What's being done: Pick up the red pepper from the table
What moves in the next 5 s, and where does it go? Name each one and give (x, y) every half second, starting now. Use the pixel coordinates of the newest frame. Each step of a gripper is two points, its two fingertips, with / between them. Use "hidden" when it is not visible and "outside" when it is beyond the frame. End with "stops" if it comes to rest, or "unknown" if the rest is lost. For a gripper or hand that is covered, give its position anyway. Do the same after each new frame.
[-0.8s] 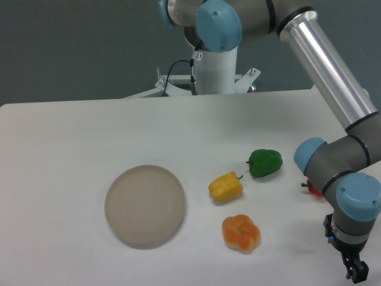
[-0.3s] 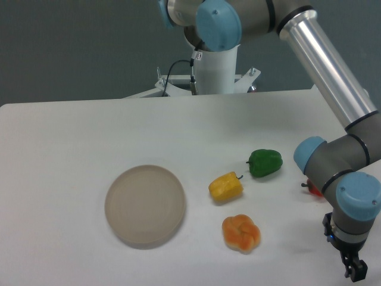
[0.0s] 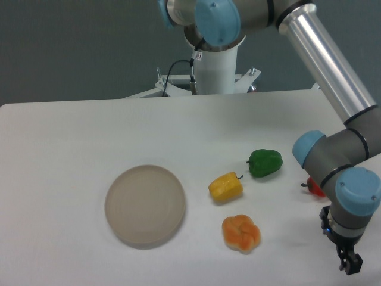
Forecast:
red pepper: (322, 184) (322, 184) (322, 184) (322, 184) (322, 184) (322, 184) (321, 185) (321, 185) (325, 184) (321, 182) (293, 179)
robot gripper: (347, 270)/(328, 232) (348, 241)/(330, 204) (350, 216)/(333, 180) (350, 205)/(334, 169) (343, 202)/(329, 167) (340, 203)/(326, 169) (336, 203)/(322, 169) (333, 200)/(321, 170) (337, 198)/(325, 169) (333, 196)/(321, 167) (305, 193)/(293, 163)

